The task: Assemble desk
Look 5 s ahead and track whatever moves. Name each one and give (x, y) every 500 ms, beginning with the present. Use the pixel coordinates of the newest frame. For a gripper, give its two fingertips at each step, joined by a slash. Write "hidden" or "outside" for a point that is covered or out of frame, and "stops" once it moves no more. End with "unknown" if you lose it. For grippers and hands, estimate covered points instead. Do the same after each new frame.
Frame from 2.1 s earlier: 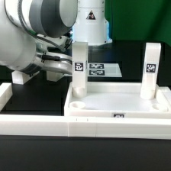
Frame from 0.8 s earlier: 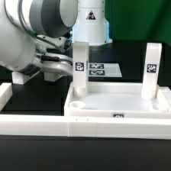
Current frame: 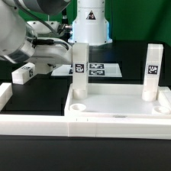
white desk leg: (47, 66) (43, 64) (38, 62) (34, 61) (40, 60) (49, 59) (61, 58) (80, 59) (98, 59) (115, 62) (156, 64)
gripper: (40, 63)/(50, 64) (36, 60)/(46, 61) (30, 59)/(41, 59) (25, 52)/(38, 52) (28, 51)/(41, 51) (37, 50)/(51, 50) (53, 44)/(68, 45) (73, 45)/(89, 45) (90, 42)/(106, 43) (100, 45)/(116, 46) (148, 48)/(165, 47)

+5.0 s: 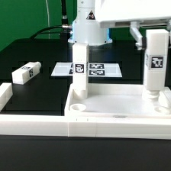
white desk leg: (156, 64) (157, 65) (165, 68) (167, 72) (166, 76) (166, 77) (165, 81) (164, 83) stops
gripper: (148, 48)/(165, 47) (149, 49)/(166, 48) (159, 52)/outside (163, 56)/outside (160, 60)/outside (161, 61)/outside (159, 66)/outside (159, 69)/outside (150, 68)/outside (153, 53)/outside (151, 58)/outside

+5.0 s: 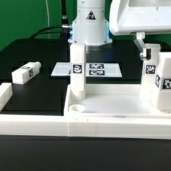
gripper: (151, 58)/outside (149, 58)/outside (148, 61)/outside (156, 62)/outside (157, 62)/outside (159, 61)/outside (161, 61)/outside (158, 61)/outside (152, 61)/outside (151, 62)/outside (150, 63)/outside

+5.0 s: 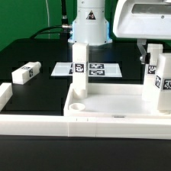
gripper: (150, 63)/outside (157, 64)/outside (161, 64)/outside (161, 63)/outside (165, 64)/outside (168, 64)/outside (162, 62)/outside (156, 63)/outside (152, 65)/outside (149, 67)/outside (159, 68)/outside

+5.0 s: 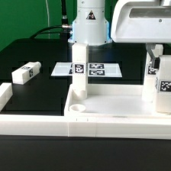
white desk leg: (165, 85) (164, 85) (163, 86) (162, 86) stops
gripper: (159, 68)/outside (159, 67)/outside (158, 67)/outside (159, 67)/(168, 71) (160, 67)/(168, 71) (154, 66)/outside (150, 67)/outside (148, 68)/outside (147, 69)/outside (156, 70)/outside (156, 69)/outside

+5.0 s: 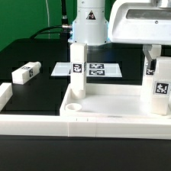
white desk leg: (162, 86) (161, 86) (161, 87) (162, 87) (162, 87) (162, 87) (162, 87) (162, 87) (161, 87) (159, 87) (157, 87)
gripper: (156, 69)/outside (156, 69)/outside (158, 69)/(169, 72) (161, 69)/(168, 73) (154, 67)/outside (149, 68)/outside (146, 70)/outside (144, 71)/outside (153, 71)/(169, 72) (152, 71)/(169, 72) (152, 70)/(167, 73)

